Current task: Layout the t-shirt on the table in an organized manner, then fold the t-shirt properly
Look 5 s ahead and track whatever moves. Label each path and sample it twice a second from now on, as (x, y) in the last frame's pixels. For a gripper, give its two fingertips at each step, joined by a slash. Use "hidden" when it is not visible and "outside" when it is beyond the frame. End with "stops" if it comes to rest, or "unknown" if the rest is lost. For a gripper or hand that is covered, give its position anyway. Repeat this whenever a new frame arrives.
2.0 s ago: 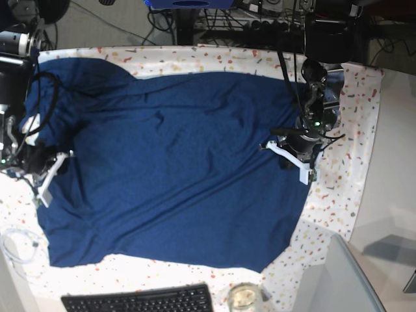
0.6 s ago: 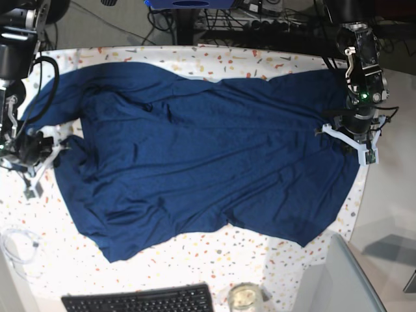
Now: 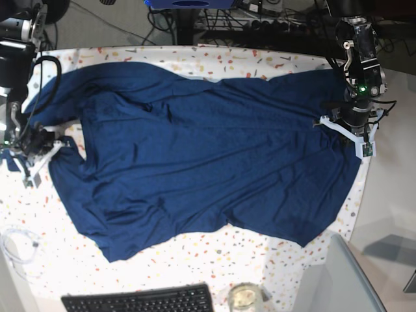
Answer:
robot's left gripper: (342, 143)/(342, 143) (342, 143)/(341, 143) (338, 140)/(338, 140) (337, 133)/(337, 133) (349, 99)/(349, 99) (346, 98)/(346, 98) (352, 112)/(351, 112) (356, 116)/(355, 117) (365, 112)/(364, 112) (360, 122)/(360, 122) (346, 104)/(345, 104)
robot's right gripper: (56, 157)/(52, 157) (25, 219)/(24, 219) (25, 273)/outside (86, 192)/(73, 195) (93, 175)/(92, 175) (44, 180)/(44, 180) (27, 202)/(26, 203) (31, 142)/(30, 142) (22, 99)/(22, 99) (21, 134)/(20, 134) (69, 142)/(68, 142)

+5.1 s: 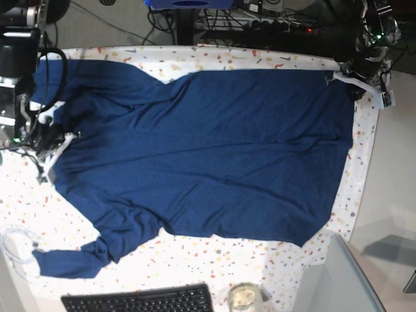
blue long-sleeved t-shirt: (192, 155) (186, 155) (186, 155) (186, 155) (186, 155) (186, 155) (186, 155) (187, 155) (185, 155) stops
robot's left gripper: (349, 99)/(349, 99) (349, 99)/(349, 99) (367, 70)/(364, 71) (366, 82)/(346, 91) (336, 86)/(327, 91) (342, 87)/(342, 87) (346, 91)/(345, 92) (346, 91)/(345, 92) (341, 95)/(340, 95) (330, 134)/(329, 134) (329, 125)/(328, 125)
robot's right gripper: (63, 146)/(63, 146) (44, 147)/(44, 147) (40, 158)/(39, 158) (51, 128)/(39, 129) (57, 126)/(29, 128) (42, 118)/(17, 114) (59, 114)/(36, 109) (66, 121)/(43, 117) (60, 115)/(59, 115) (61, 125)/(52, 126) (33, 136)/(7, 135)

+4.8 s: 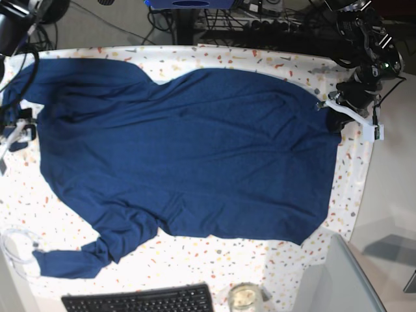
robot's left gripper: (330, 128)/(329, 128) (329, 120)/(328, 121) (329, 119)/(328, 119) (329, 120)/(329, 120) (327, 113)/(326, 113) (327, 113)/(326, 113) (329, 113)/(329, 114) (333, 113)/(332, 113) (333, 108)/(332, 108) (346, 125)/(345, 125) (338, 100)/(337, 100)
robot's right gripper: (34, 140)/(6, 142) (27, 134)/(3, 132) (17, 138)/(16, 138) (64, 140)/(62, 140) (163, 206)/(161, 207) (158, 237)/(137, 239) (60, 131)/(34, 118) (103, 106)/(75, 98) (99, 108)/(94, 106) (73, 109)/(72, 108) (82, 81)/(81, 80)

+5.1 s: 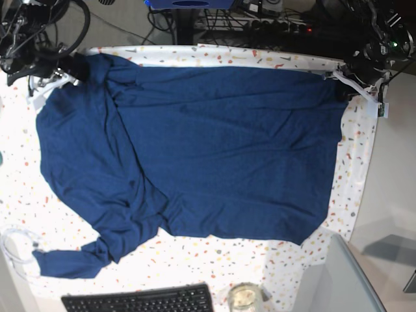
robot's right gripper: (82, 82)/(79, 79) (45, 123)/(30, 109) (52, 111)/(38, 97) (44, 103)/(43, 103) (28, 106)/(28, 106) (45, 115)/(24, 108) (88, 110)/(63, 110) (78, 108)/(78, 108) (90, 117)/(77, 118) (103, 113)/(86, 115) (92, 133)/(91, 133)

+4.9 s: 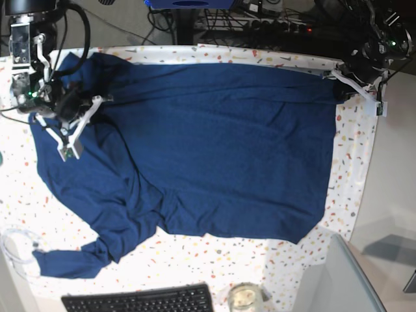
robot's left gripper: (336, 98)/(335, 98) (338, 102)/(337, 102) (334, 109)/(333, 109) (335, 108)/(334, 108) (334, 107)/(334, 107) (335, 105)/(334, 105) (334, 104)/(334, 104) (336, 102)/(335, 102) (334, 93)/(333, 93) (333, 89)/(332, 89) (337, 81)/(336, 81)
robot's right gripper: (93, 125)/(92, 125) (88, 184)/(87, 184) (87, 206)/(86, 206) (69, 165)/(40, 158) (52, 96)/(31, 81) (64, 95)/(44, 83) (67, 89)/(66, 89) (50, 85)/(49, 85) (53, 76)/(53, 76) (53, 76)/(53, 76) (47, 72)/(46, 72)

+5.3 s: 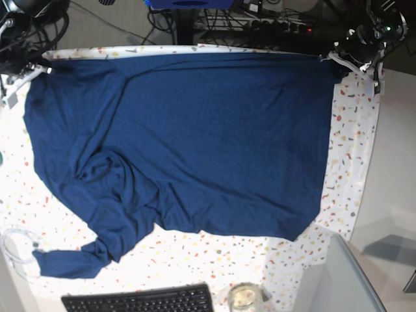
blue long-sleeved t-shirt: (177, 149) (177, 148) (176, 147) (176, 148) (176, 151) (176, 153) (175, 160) (175, 164) (175, 166) stops
robot's left gripper: (335, 74)/(334, 74) (334, 72)/(333, 72) (335, 70)/(334, 70) (342, 87)/(341, 87) (341, 77)/(340, 77) (340, 90)/(339, 90) (341, 104)/(340, 104) (330, 118)/(329, 118) (329, 132)/(329, 133) (327, 138)/(326, 138) (328, 141)/(327, 141)
robot's right gripper: (45, 75)/(44, 74) (48, 70)/(47, 70) (47, 66)/(46, 66) (53, 78)/(53, 78) (52, 69)/(52, 69) (46, 87)/(45, 86) (54, 107)/(53, 106) (53, 116)/(52, 115) (53, 126)/(53, 126) (51, 136)/(51, 135) (52, 133)/(51, 133)

